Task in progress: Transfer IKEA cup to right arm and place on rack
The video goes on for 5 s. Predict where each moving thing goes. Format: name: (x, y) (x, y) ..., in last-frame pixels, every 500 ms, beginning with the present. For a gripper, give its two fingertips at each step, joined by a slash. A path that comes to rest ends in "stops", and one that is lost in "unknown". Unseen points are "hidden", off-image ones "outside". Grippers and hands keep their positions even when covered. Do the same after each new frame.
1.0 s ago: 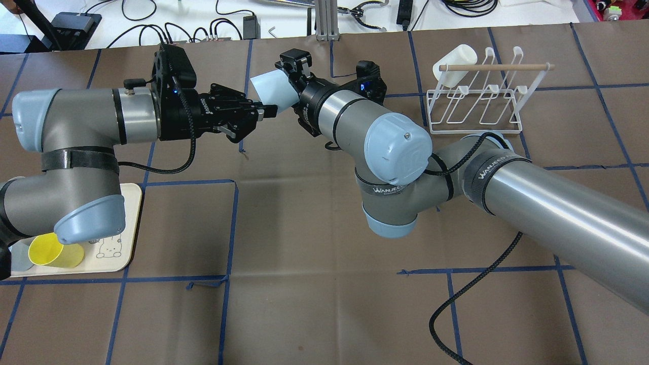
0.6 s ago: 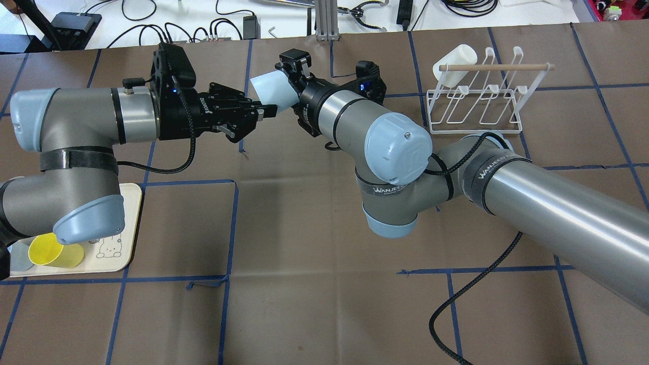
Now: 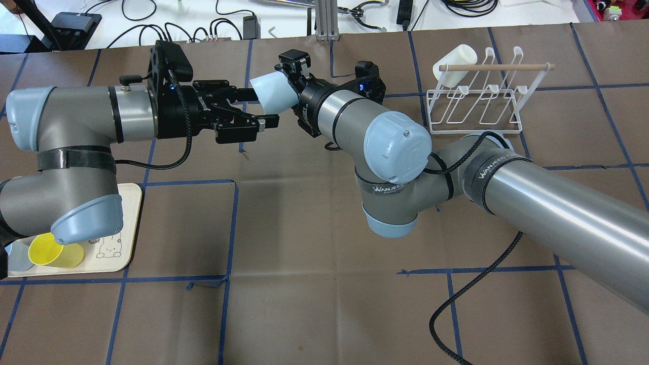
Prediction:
light blue cup: (274, 92) (301, 77) (355, 52) (397, 39) (479, 28) (509, 21) (522, 25) (520, 38) (519, 43) (508, 65) (508, 65)
robot's left gripper: (262, 96)/(278, 118) (219, 91)/(243, 115) (159, 126)/(192, 145) (118, 114)/(154, 125) (89, 79)/(132, 83) (114, 77)/(162, 78) (142, 108)/(192, 107) (144, 113)/(194, 113) stops
robot's right gripper: (280, 66)/(288, 97) (300, 53)/(308, 84) (357, 22)/(369, 49) (411, 3)/(432, 19) outside/(493, 1) outside (513, 1)/(542, 1) (508, 21)/(535, 21) (507, 29)/(537, 30) (506, 26)/(544, 29) (512, 11)/(552, 13)

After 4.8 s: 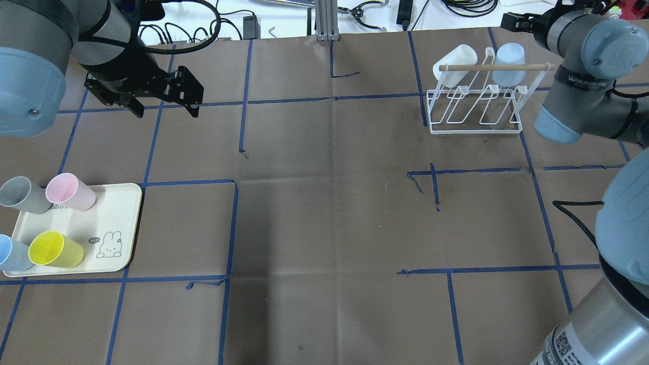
robot's right gripper: (509, 17)/(549, 19) (512, 8)/(554, 12) (484, 27)/(527, 29) (445, 73)/(491, 75) (454, 120)/(507, 120) (455, 133)/(510, 133) (440, 126)/(493, 123) stops

